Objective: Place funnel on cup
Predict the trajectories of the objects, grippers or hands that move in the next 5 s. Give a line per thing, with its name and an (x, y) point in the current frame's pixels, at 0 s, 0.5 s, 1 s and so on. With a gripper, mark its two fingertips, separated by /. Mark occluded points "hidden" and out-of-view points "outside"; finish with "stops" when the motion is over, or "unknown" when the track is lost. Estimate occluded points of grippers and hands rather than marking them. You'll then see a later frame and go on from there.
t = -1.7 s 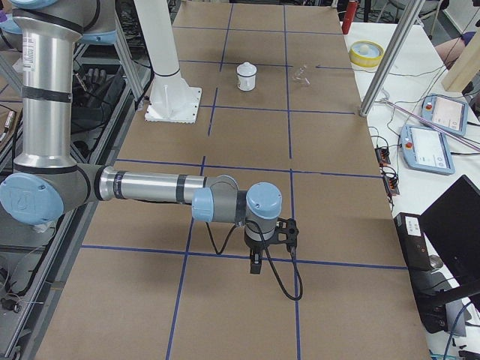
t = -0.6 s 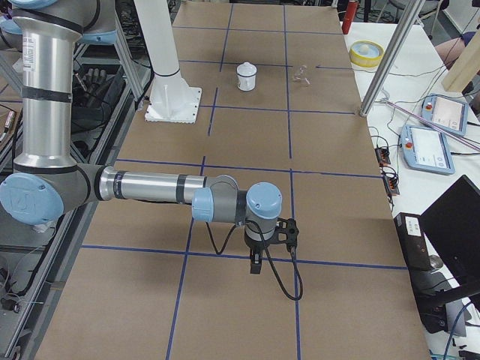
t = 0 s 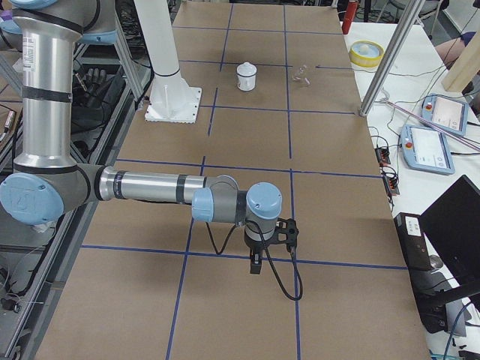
white lid with knob: (247, 68) (247, 68) (247, 68) (247, 68) (247, 68) (247, 68) (247, 68) (247, 68) (249, 61) (243, 60) (235, 60)
robot's left gripper: (272, 1)/(273, 6) (269, 26)/(275, 31) (259, 46)/(267, 52) (244, 58)/(253, 65) (240, 61)/(249, 69) (241, 63)/(249, 69) (242, 64)/(248, 70) (243, 66)/(247, 69) (245, 58)/(249, 61) (242, 45)/(246, 47) (231, 50)/(234, 53)

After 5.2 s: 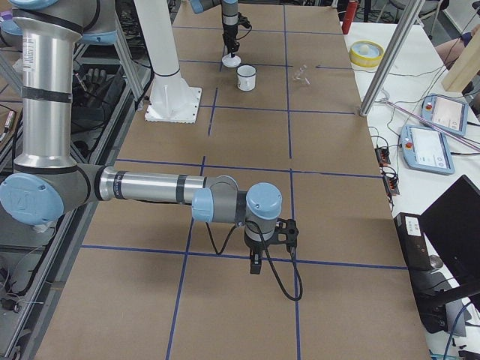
robot's left gripper: (228, 57)/(231, 60) (227, 67)/(230, 70) (228, 66)/(231, 69) (230, 64)/(235, 68) (242, 53)/(249, 60) (265, 45)/(274, 50) (283, 57)/(294, 57) (291, 59)/(302, 54) (297, 62)/(308, 55) (298, 68)/(308, 62) (299, 71)/(308, 66)

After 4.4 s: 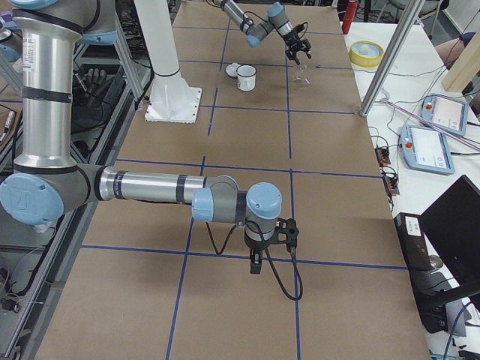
clear glass funnel: (301, 75) (301, 75) (301, 75) (301, 75) (298, 75) (290, 63) (280, 52) (259, 52) (246, 55) (243, 61) (243, 65)
robot's left gripper: (298, 67)/(308, 61) (299, 70)/(308, 65) (300, 71)/(308, 67) (301, 72)/(306, 70) (303, 71)/(303, 71) (303, 62)/(304, 61) (287, 48)/(287, 48) (262, 50)/(263, 51) (253, 60)/(254, 60) (250, 68)/(251, 68) (249, 70)/(249, 70)

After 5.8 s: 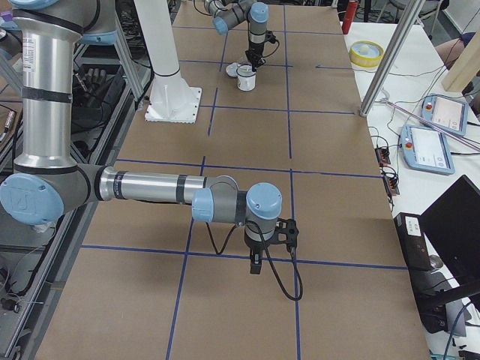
robot's left gripper: (252, 73)/(253, 73) (253, 74)/(253, 74) (253, 74)/(254, 74) (253, 74)/(253, 75) (253, 75)/(253, 75) (251, 73)/(255, 76) (252, 64)/(262, 71) (266, 44)/(272, 53) (275, 18)/(276, 25) outside outside

